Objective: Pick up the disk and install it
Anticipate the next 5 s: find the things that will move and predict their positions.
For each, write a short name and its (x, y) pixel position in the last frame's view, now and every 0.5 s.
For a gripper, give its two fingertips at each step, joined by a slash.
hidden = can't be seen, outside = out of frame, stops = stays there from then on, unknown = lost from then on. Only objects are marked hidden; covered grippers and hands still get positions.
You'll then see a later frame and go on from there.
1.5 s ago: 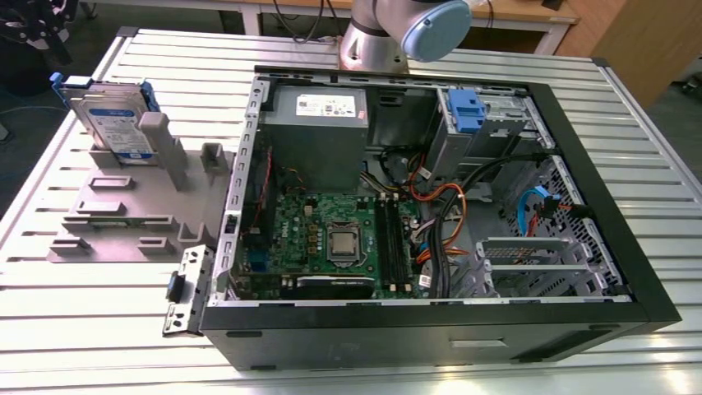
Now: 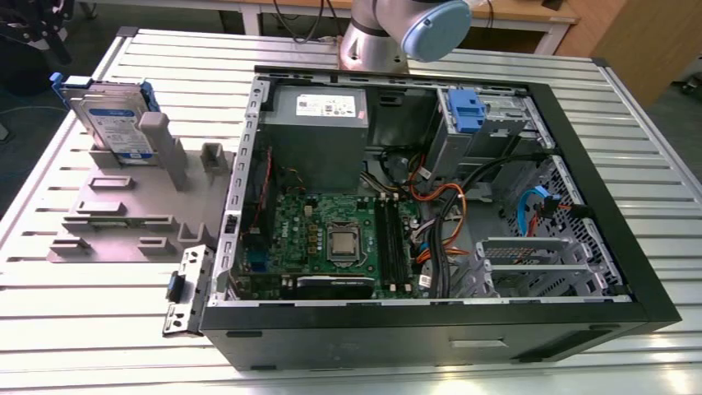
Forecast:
gripper: (66, 62)/(65, 62) (66, 62)/(65, 62) (66, 62)/(65, 62) (66, 62)/(65, 62) (66, 62)/(65, 63) (65, 63)/(65, 63) (65, 63)/(65, 63) (66, 63)/(65, 64) (73, 61)/(63, 71) (80, 61)/(62, 79) (82, 66)/(66, 84)

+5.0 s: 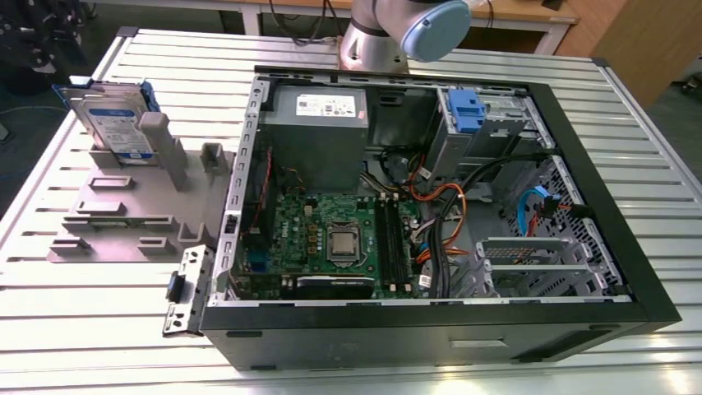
gripper: (82, 66)/(66, 84) (85, 71)/(69, 89) (86, 76)/(70, 94) (89, 82)/(74, 100) (92, 87)/(78, 105) (92, 88)/(78, 106) (93, 88)/(79, 107) (94, 91)/(80, 109) (95, 94)/(82, 112) stops

